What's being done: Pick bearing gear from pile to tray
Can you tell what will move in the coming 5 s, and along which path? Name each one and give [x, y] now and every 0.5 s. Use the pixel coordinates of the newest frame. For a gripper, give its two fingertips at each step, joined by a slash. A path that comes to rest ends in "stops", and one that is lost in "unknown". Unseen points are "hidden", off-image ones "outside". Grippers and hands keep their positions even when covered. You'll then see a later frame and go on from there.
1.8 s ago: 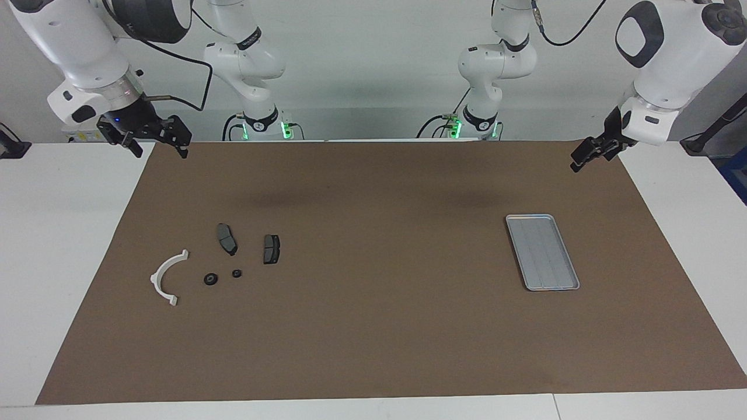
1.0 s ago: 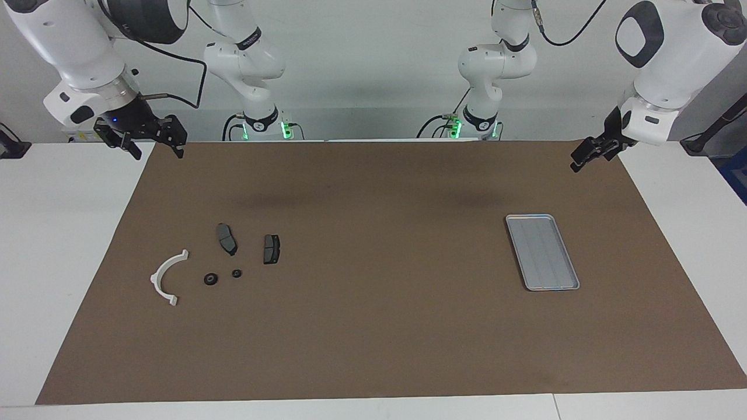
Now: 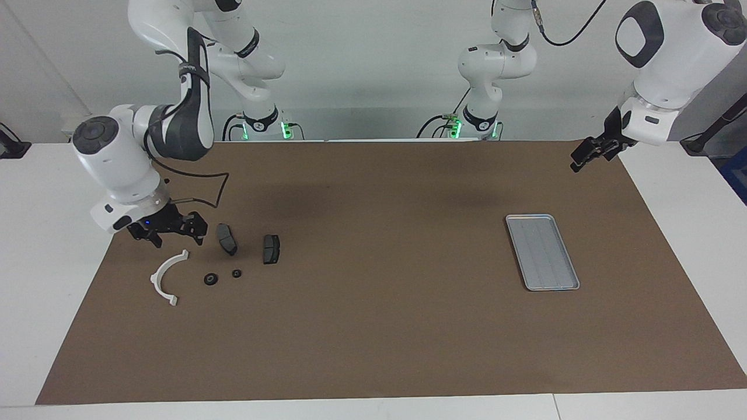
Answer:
larger black bearing gear: [210, 279] [210, 279] [210, 279] [210, 279] [210, 279] [210, 278] [208, 275] [251, 259] [333, 230] [380, 217] [393, 221]
robot's right gripper: [160, 244]/[198, 241] [183, 274]/[219, 270] [191, 278]/[225, 274] [192, 281]/[226, 277] [195, 283]/[225, 280] [203, 284]/[216, 283] [199, 279]/[213, 278] [238, 263]/[253, 262] [337, 233]/[351, 233] [381, 216]/[393, 215] [384, 229]/[396, 228]

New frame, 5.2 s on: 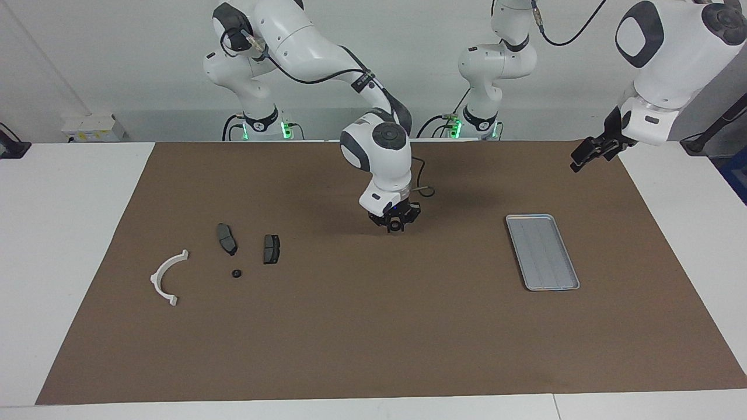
robot's left gripper: [577, 168]/[608, 157] [577, 168]/[608, 157] [577, 168]/[608, 157] [577, 168]/[608, 157] [575, 167]/[606, 156] [552, 172]/[581, 159] [470, 202]/[497, 186] [407, 244]/[432, 229] [387, 248]/[413, 235] [382, 242]/[407, 229] [381, 241]/[405, 229]
robot's right gripper: [390, 231]/[401, 230] [390, 235]/[401, 234] [386, 238]/[401, 236] [357, 236]/[389, 236] [247, 257]/[283, 254] [199, 263]/[233, 260] [208, 267]/[242, 263] [215, 276]/[244, 273] [220, 280]/[248, 277] stops

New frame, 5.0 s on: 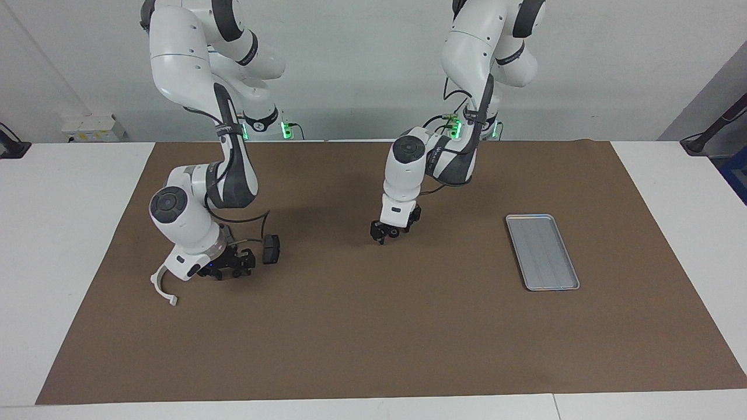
larger black bearing gear: [393, 232] [391, 232] [423, 234] [495, 236] [528, 236] stops
smaller black bearing gear: [237, 273] [236, 274] [248, 267] [282, 249] [368, 217] [395, 209] [397, 220] [397, 227] stops
robot's left gripper: [382, 241]/[405, 229] [387, 238]/[396, 233] [407, 242]/[416, 237] [492, 241]/[502, 236] [528, 241]/[537, 236] [534, 237]/[543, 232] [529, 238]/[537, 234] [524, 239]/[540, 231] [530, 242]/[554, 231] [498, 244]/[523, 232] [443, 237]/[469, 223]
robot's right gripper: [221, 277]/[248, 273] [226, 277]/[239, 274] [232, 276]/[241, 275] [274, 254]/[284, 252] [368, 215]/[377, 215] [395, 211]/[403, 210] [397, 226]/[405, 225] [393, 231]/[401, 230] [388, 232]/[404, 230] [376, 235]/[407, 232] [319, 242]/[356, 240]

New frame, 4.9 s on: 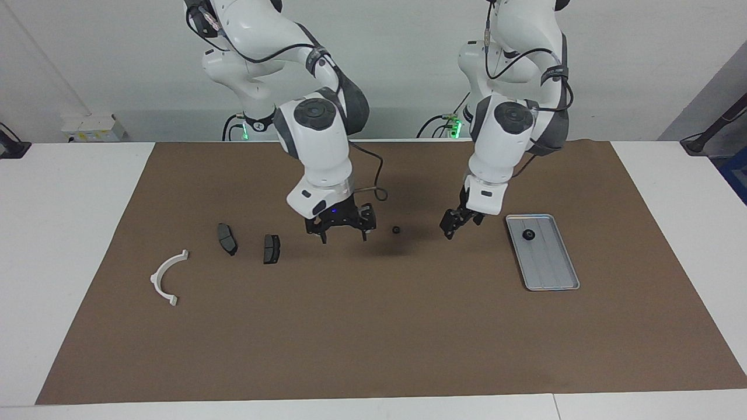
smaller black bearing gear: [396, 230] hidden hidden [396, 230] [396, 230] [396, 230] [396, 230] [397, 230] [403, 233] [482, 241] [549, 248]
robot's left gripper: [450, 236]/[477, 223] [391, 246]/[416, 231] [383, 242]/[408, 228] [377, 238]/[402, 224] [381, 236]/[401, 225] [384, 236]/[400, 227] [385, 235]/[401, 228] [390, 233]/[400, 229] [401, 236]/[408, 232] [488, 245]/[494, 241] [553, 252]/[559, 248]
robot's right gripper: [328, 241]/[365, 239] [240, 247]/[280, 243] [177, 219]/[219, 220] [164, 166]/[206, 170] [167, 146]/[211, 150] [164, 150]/[208, 153] [152, 152]/[196, 155] stops

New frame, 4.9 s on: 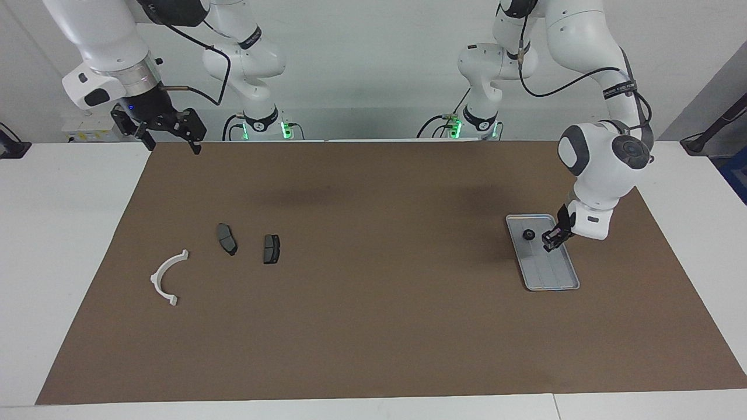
smaller black bearing gear: [550, 245] [549, 258] stops
robot's left gripper: [549, 248]/[555, 245] [548, 262]/[554, 259] [548, 264]/[554, 261] [545, 267]/[560, 257] [570, 250]/[594, 235] [569, 226]/[595, 212] [578, 195]/[606, 183] [579, 179]/[608, 168] [568, 183]/[598, 174] stops

